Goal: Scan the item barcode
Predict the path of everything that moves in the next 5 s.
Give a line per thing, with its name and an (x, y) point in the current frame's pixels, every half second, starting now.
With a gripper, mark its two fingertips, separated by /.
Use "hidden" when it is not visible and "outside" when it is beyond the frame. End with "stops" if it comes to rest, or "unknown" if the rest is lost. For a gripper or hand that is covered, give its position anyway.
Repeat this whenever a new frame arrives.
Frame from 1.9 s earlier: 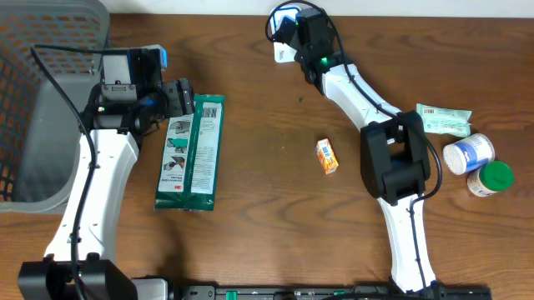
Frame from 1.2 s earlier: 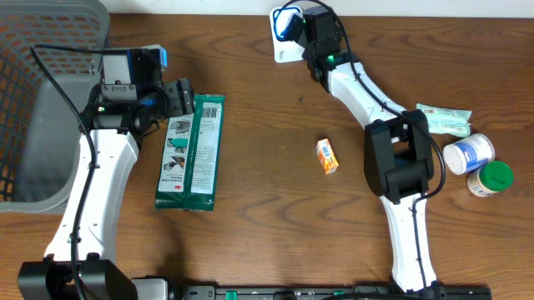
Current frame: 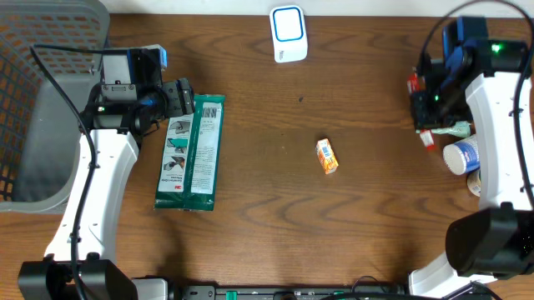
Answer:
red stick sachet: (421, 112) (426, 131) (439, 137) (444, 142) (445, 143) (445, 143) (438, 139) (432, 138) (411, 126) (385, 112) (332, 113)
robot's left gripper: (157, 96)/(191, 93) (157, 96)/(191, 93) (157, 96)/(191, 93) (157, 96)/(191, 93) (157, 96)/(191, 93) (157, 96)/(191, 93) (157, 96)/(191, 93) (157, 96)/(191, 92) (202, 69)/(234, 73) (291, 84)/(310, 103) (303, 90)/(318, 108)
robot's right gripper: (421, 128)/(422, 128) (420, 140)/(429, 140) (409, 149)/(451, 145) (422, 153)/(457, 151) (432, 154)/(457, 153) (437, 152)/(444, 152) (428, 151)/(442, 150) (400, 145)/(439, 144) (384, 141)/(411, 137) (372, 137)/(381, 127) (333, 152)/(333, 130)

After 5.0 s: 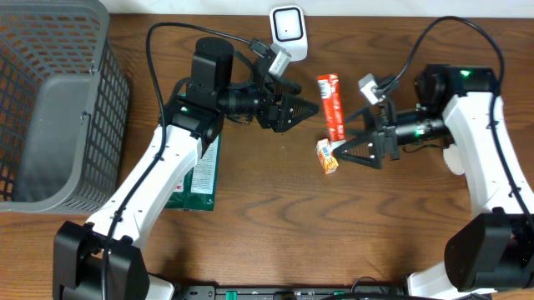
red stick sachet: (332, 113) (325, 116) (319, 118) (318, 118) (316, 113) (318, 118) (320, 119) (359, 126) (415, 135) hidden (416, 140)
robot's left gripper: (303, 90)/(318, 108) (321, 102)/(325, 110) (323, 107)/(324, 108) (323, 109)/(325, 111) (324, 109)/(325, 111) (324, 109)/(325, 111) (322, 107)/(325, 111) (283, 89)/(307, 97) (265, 96)/(293, 100) (266, 97)/(290, 101) (270, 100)/(285, 102)
robot's right gripper: (333, 152)/(333, 130) (323, 156)/(319, 131) (323, 142)/(326, 113) (324, 130)/(328, 117) (316, 130)/(318, 126) (315, 131)/(318, 119) (308, 128)/(308, 128) (361, 137)/(361, 137) (431, 152)/(440, 150) (431, 149)/(437, 148) (414, 151)/(426, 149)

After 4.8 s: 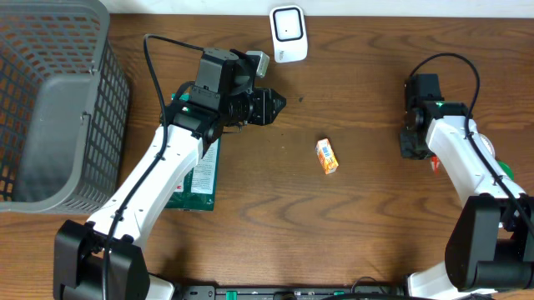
red stick sachet: (427, 143) (398, 134) (369, 125) (343, 126) (335, 130) (344, 139) (365, 160) (390, 187) stops
robot's left gripper: (270, 99)/(284, 102) (281, 99)/(296, 102) (312, 100)/(330, 112) (336, 105)/(352, 122) (346, 116)/(346, 117) (347, 117)/(348, 118) (388, 155)/(403, 170) (355, 116)/(381, 132) (243, 102)/(278, 104) (200, 126)/(236, 122) (157, 116)/(194, 107)
robot's right gripper: (421, 150)/(435, 148) (387, 157)/(387, 157) (357, 133)/(357, 133) (333, 138)/(333, 138) (325, 145)/(326, 142) (362, 132)/(371, 122) (407, 108)/(421, 107) (404, 115)/(420, 116) (373, 142)/(373, 142) (375, 175)/(375, 175) (376, 185)/(376, 185)

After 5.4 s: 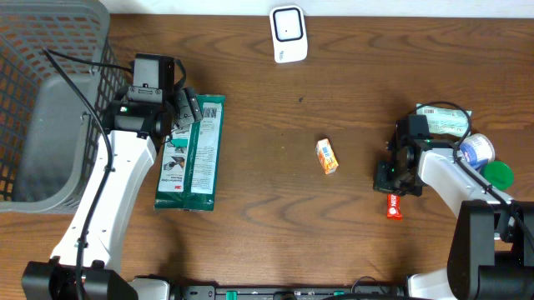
red stick sachet: (393, 188) (405, 194) (409, 195) (422, 193) (428, 193) (432, 193) hidden hidden (440, 183) hidden hidden
robot's left gripper: (152, 115)/(189, 105) (151, 115)/(189, 105) (151, 115)/(189, 105) (151, 114)/(189, 105) (151, 114)/(189, 105) (151, 114)/(189, 105) (151, 114)/(189, 104) (151, 113)/(188, 103) (152, 116)/(189, 106) (155, 115)/(192, 110) (147, 127)/(170, 122)
robot's right gripper: (384, 188)/(384, 188) (405, 180)/(405, 180) (367, 194)/(367, 194) (383, 200)/(383, 200) (400, 176)/(400, 176) (398, 194)/(398, 194) (412, 199)/(413, 199) (411, 172)/(412, 172) (383, 130)/(408, 135) (334, 141)/(361, 139) (282, 126)/(308, 120)

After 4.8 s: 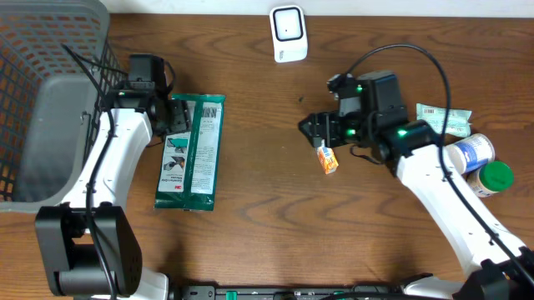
large green 3M pouch: (190, 152) (190, 152) (190, 152) (202, 154) (214, 155) (225, 156) (219, 156) (219, 154) (227, 142) (245, 121) (250, 115)
robot's left gripper: (153, 127)/(183, 122) (155, 132)/(164, 131) (156, 138)/(164, 136) (173, 148)/(180, 147) (198, 148)/(205, 147) (198, 148)/(205, 146) (195, 146)/(203, 144) (195, 146)/(202, 145) (193, 143)/(205, 141) (194, 107)/(218, 104) (224, 102)/(239, 104)
robot's right gripper: (300, 126)/(327, 121) (260, 134)/(284, 128) (253, 140)/(279, 133) (253, 140)/(281, 132) (253, 141)/(280, 136) (240, 161)/(264, 157) (220, 163)/(236, 162) (218, 161)/(228, 159) (236, 149)/(236, 149) (255, 123)/(255, 123) (266, 122)/(266, 122)

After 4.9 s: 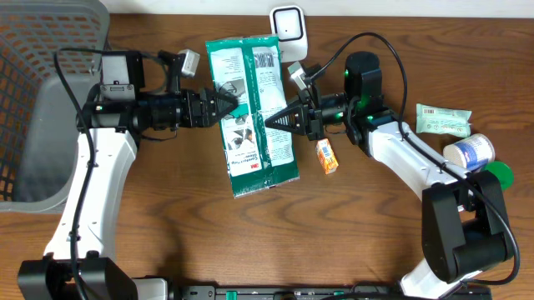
large green 3M pouch: (252, 115) (244, 116) (241, 111) hidden hidden hidden hidden (252, 35) (248, 38) (248, 37) (245, 34)
robot's left gripper: (220, 102)/(237, 104) (238, 106)/(250, 110) (248, 105)/(249, 106) (236, 96)/(236, 96) (222, 45)/(223, 46) (242, 18)/(243, 19) (257, 9)/(258, 10) (255, 35)/(255, 36) (251, 41)/(251, 42) stops
robot's right gripper: (266, 122)/(266, 122) (259, 124)/(259, 124) (259, 123)/(258, 120) (290, 99)/(292, 85) (346, 40)/(354, 54) (376, 60)/(403, 79) (376, 79)/(406, 98) stops

